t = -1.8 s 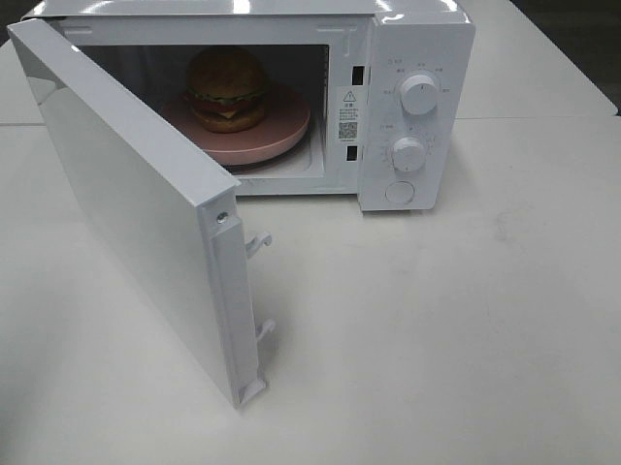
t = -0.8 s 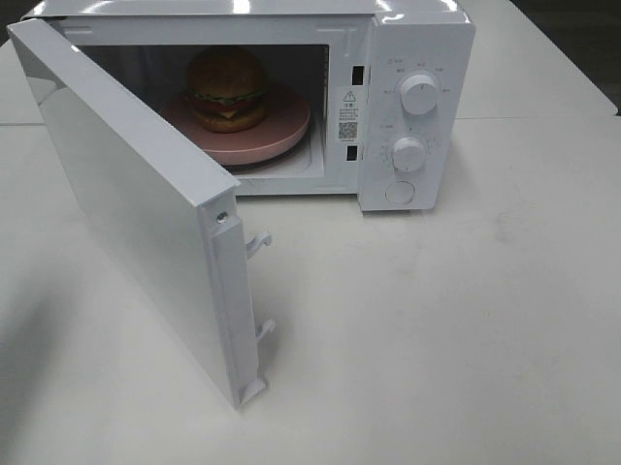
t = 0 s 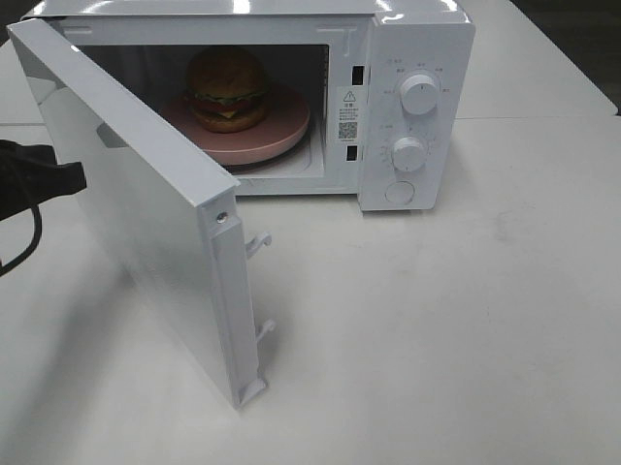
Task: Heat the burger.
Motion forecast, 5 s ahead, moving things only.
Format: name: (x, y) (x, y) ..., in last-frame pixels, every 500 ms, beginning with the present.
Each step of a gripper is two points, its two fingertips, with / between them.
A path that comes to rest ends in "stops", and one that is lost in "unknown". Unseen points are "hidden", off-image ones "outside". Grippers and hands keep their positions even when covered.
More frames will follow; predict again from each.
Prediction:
white microwave door: (139, 201) (162, 176) (185, 150) (209, 124) (209, 120) stops
left gripper: (50, 151)/(0, 145) (120, 133)/(61, 127) (189, 114)/(122, 109) (258, 96)/(182, 91) (284, 101)/(209, 96) (314, 125)/(234, 116) (315, 195)/(221, 172) (222, 234)/(115, 205) (90, 186)/(0, 172) outside outside

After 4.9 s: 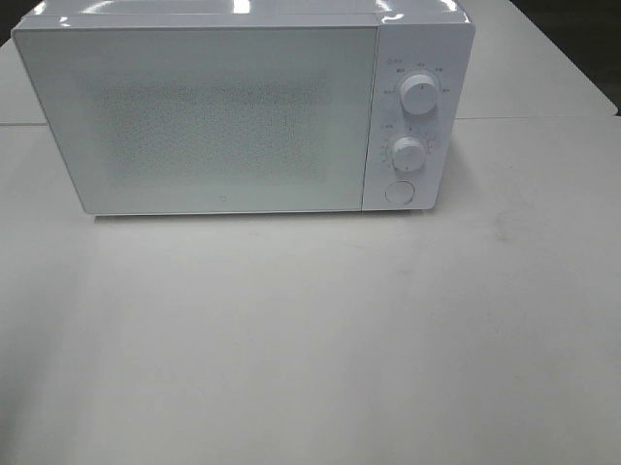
right gripper: outside outside outside outside outside outside outside (552, 180)/(619, 174) (518, 190)/(599, 184) (472, 202)/(557, 197) (425, 188)/(512, 188)

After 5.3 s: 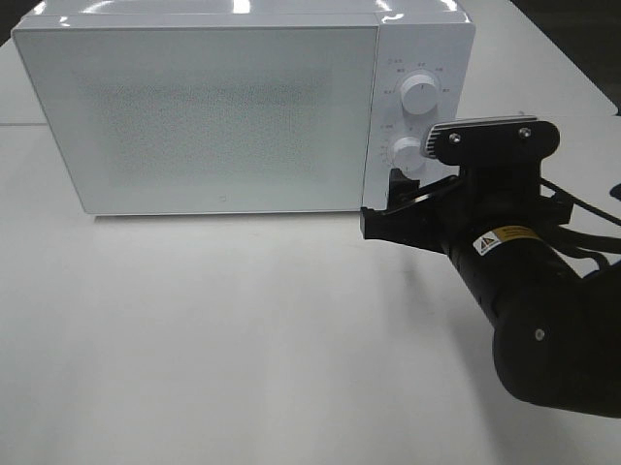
right gripper: (395, 177)/(482, 178) (379, 165)/(461, 165) (376, 152)/(448, 153) (371, 150)/(441, 151) (378, 150)/(436, 152) (391, 149)/(426, 155) (395, 142)/(422, 163) (406, 138)/(409, 170) (411, 137)/(402, 171) (410, 136)/(402, 172) (401, 138)/(406, 185)

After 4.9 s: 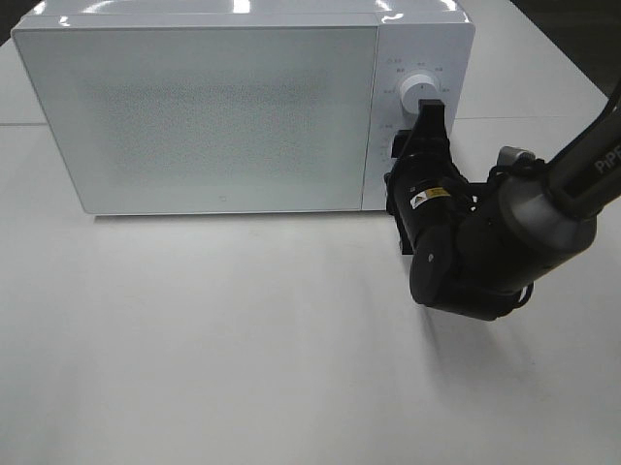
right gripper: (403, 136)/(404, 178) (394, 149)/(415, 211) (371, 215)/(437, 223) (415, 260)/(454, 215) (501, 252)/(532, 194) (567, 242)/(619, 189) outside outside outside outside (574, 201)/(619, 189)

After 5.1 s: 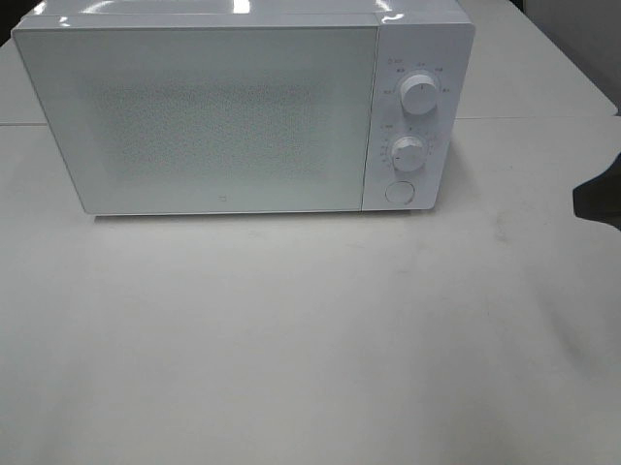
right gripper: (574, 201)/(619, 189) (516, 187)/(571, 177) (470, 200)/(505, 196) (425, 206)/(441, 206) (416, 212)/(428, 215) (406, 217)/(414, 224) (399, 221)/(403, 230) (402, 217)/(402, 225) (399, 197)/(399, 203) (397, 192)/(397, 199) (396, 191)/(396, 198)

